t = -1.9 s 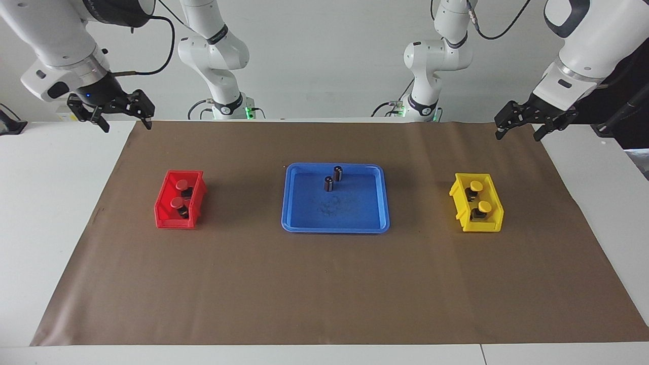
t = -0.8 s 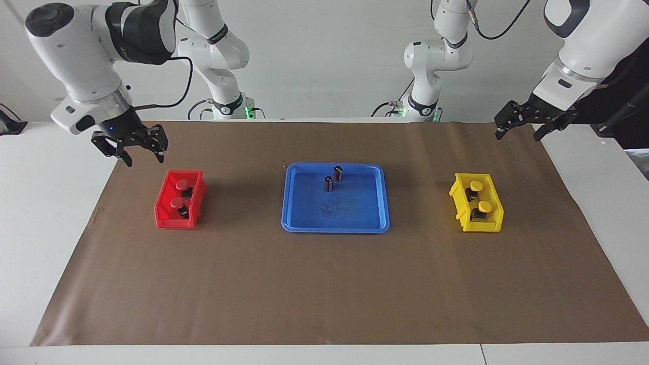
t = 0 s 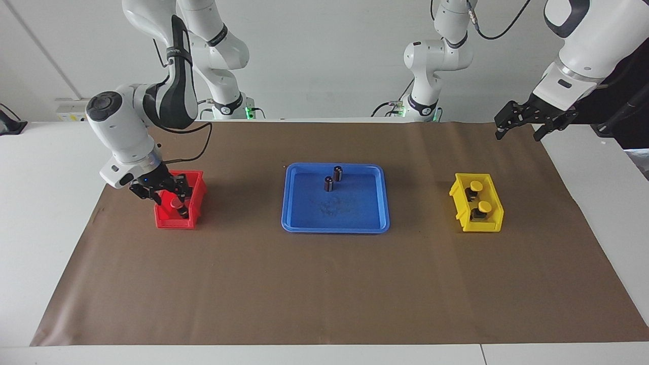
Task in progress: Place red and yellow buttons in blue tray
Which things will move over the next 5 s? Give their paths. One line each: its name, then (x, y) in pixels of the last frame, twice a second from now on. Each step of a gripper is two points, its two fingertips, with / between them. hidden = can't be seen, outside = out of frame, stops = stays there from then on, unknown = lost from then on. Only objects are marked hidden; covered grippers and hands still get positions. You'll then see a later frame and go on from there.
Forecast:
red push button: (180, 207) (180, 207) (180, 207) (177, 201) (223, 201) (300, 204) (331, 206) stops
robot's left gripper: (501, 137)/(536, 138) (501, 137)/(536, 138) (501, 137)/(536, 138) (501, 137)/(536, 138) (501, 137)/(536, 138) (501, 137)/(537, 138) (500, 162)/(532, 161) (485, 199)/(510, 198) (480, 211)/(502, 210) (477, 211)/(499, 210) (478, 211)/(494, 210)
robot's right gripper: (161, 203)/(182, 201) (165, 205)/(185, 203) (168, 206)/(188, 204) (167, 203)/(180, 201) (220, 196)/(235, 195) (322, 201)/(335, 202) (324, 203)/(336, 205) (296, 201)/(322, 205) (174, 182)/(203, 180) (167, 184)/(191, 182) (169, 189)/(191, 187)

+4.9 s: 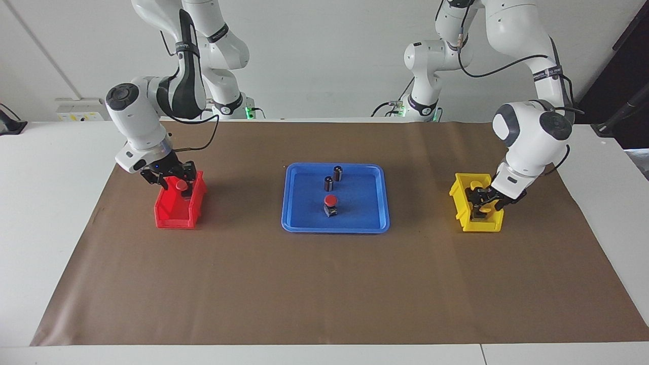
red push button: (185, 189) (185, 189) (184, 188) (180, 187) (169, 182) (168, 176) (212, 177) (282, 193) (301, 202) stops
yellow push button: (482, 210) (482, 210) (479, 204) (443, 194) (365, 198) (355, 204) stops
robot's left gripper: (476, 211)/(497, 210) (479, 211)/(492, 210) (487, 207)/(499, 207) (428, 192)/(442, 191) (358, 197)/(370, 195) (348, 205)/(364, 201) (378, 191)/(408, 187) (485, 147)/(520, 150) (485, 176)/(517, 179) (475, 188)/(499, 190) (475, 190)/(495, 191)
robot's right gripper: (168, 189)/(190, 187) (170, 190)/(192, 188) (171, 189)/(189, 187) (175, 190)/(188, 189) (159, 182)/(173, 180) (151, 171)/(166, 169) (197, 177)/(213, 175) (287, 192)/(300, 192) (292, 202)/(304, 202) (290, 201)/(310, 202) (216, 182)/(251, 184)

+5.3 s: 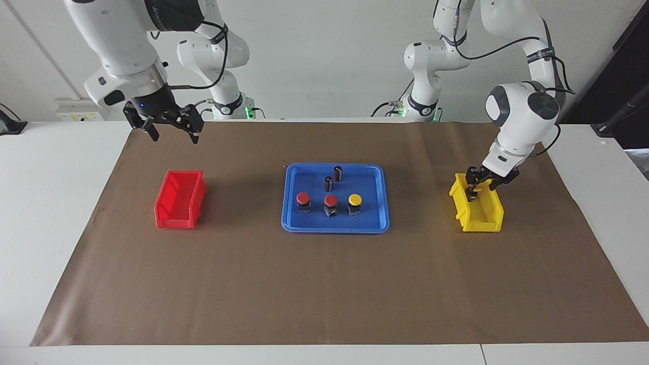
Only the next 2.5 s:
yellow push button: (474, 190) (474, 189) (487, 184) (414, 186) (383, 200) (375, 206)
robot's left gripper: (472, 190)/(491, 190) (470, 189)/(486, 188) (481, 185)/(493, 184) (411, 181)/(424, 178) (372, 200)/(383, 197) (369, 204)/(386, 200)
robot's right gripper: (157, 138)/(194, 141) (107, 127)/(144, 129) (102, 126)/(140, 129) (110, 127)/(148, 130) (116, 128)/(153, 130) (116, 128)/(153, 129)

